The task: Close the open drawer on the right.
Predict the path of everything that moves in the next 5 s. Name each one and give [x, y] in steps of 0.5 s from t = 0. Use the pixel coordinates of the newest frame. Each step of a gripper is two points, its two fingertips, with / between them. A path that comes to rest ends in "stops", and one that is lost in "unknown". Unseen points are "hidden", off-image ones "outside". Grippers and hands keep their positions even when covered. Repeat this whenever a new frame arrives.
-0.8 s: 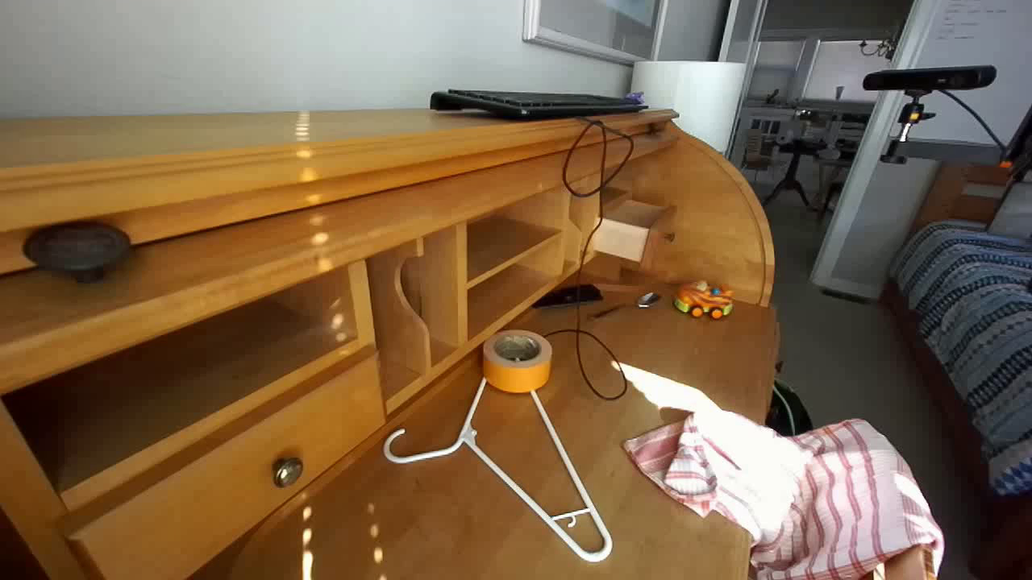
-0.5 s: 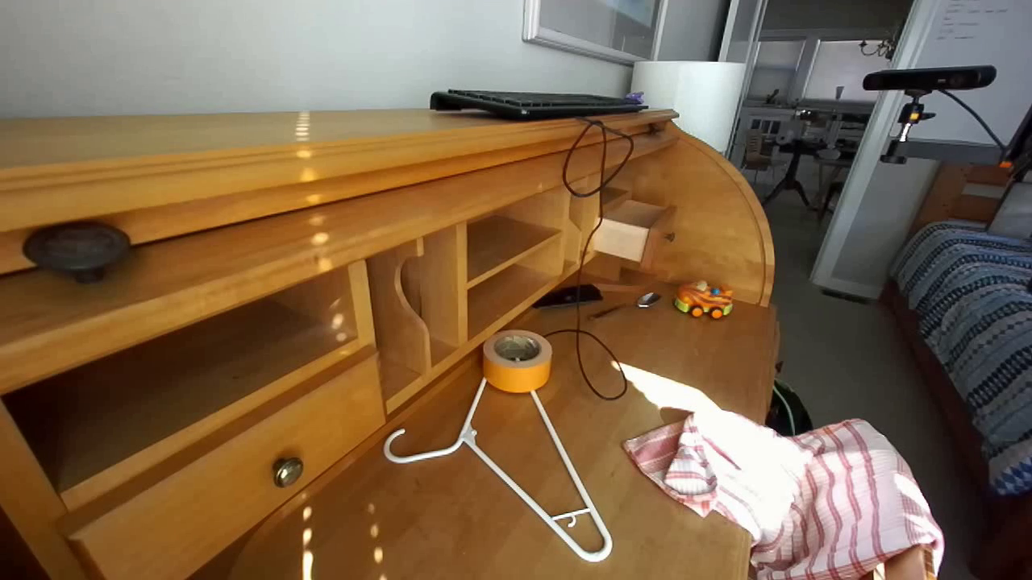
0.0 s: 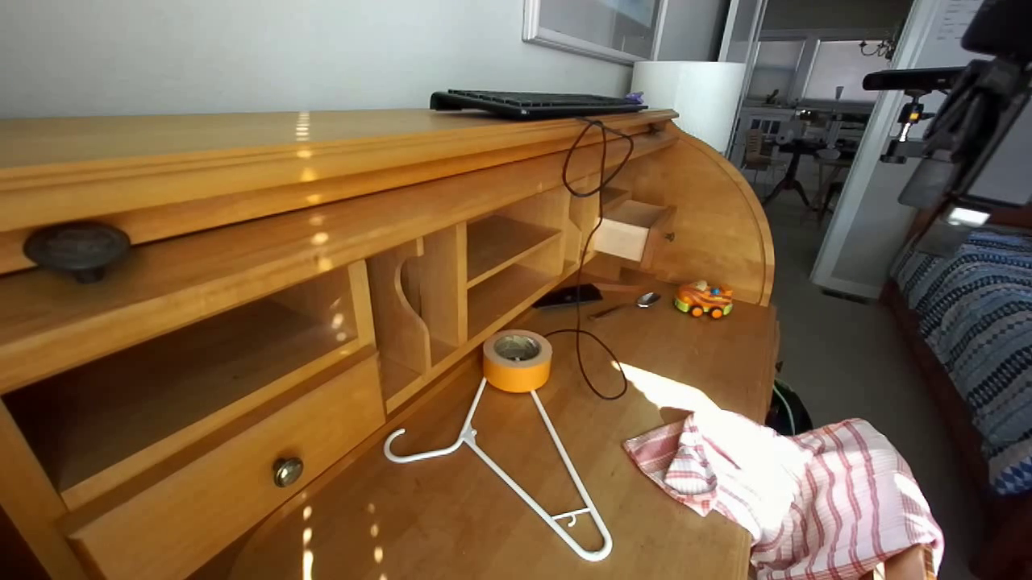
gripper: [910, 204]/[927, 249] [808, 205]/[810, 235] [773, 213]/[774, 238] [756, 215]/[763, 240] [755, 210]/[762, 224] [740, 214]/[740, 214] [717, 220]/[717, 220] [715, 227]/[715, 228] [701, 244]/[701, 244] [685, 245]/[685, 245] [667, 244]/[667, 245]

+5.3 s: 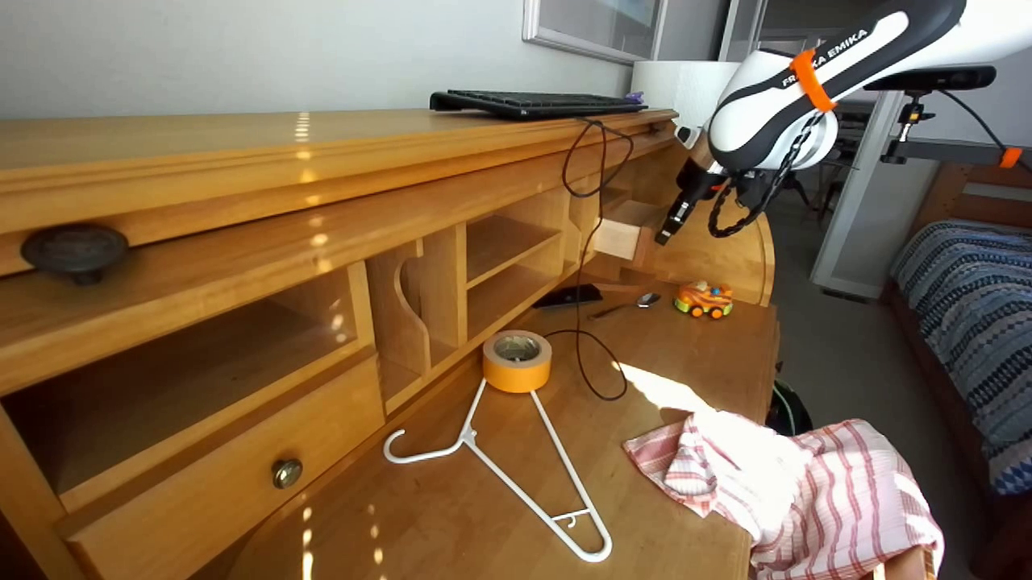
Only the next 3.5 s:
small wooden drawer: [622, 230] [607, 229] [601, 228] [596, 226] stops
gripper: [661, 243]/[661, 243] [644, 233]/[643, 234] [629, 233]/[629, 233] [621, 233]/[621, 233] [626, 245]/[626, 245] [655, 243]/[655, 243] [708, 249]/[705, 256] [753, 254]/[730, 266]

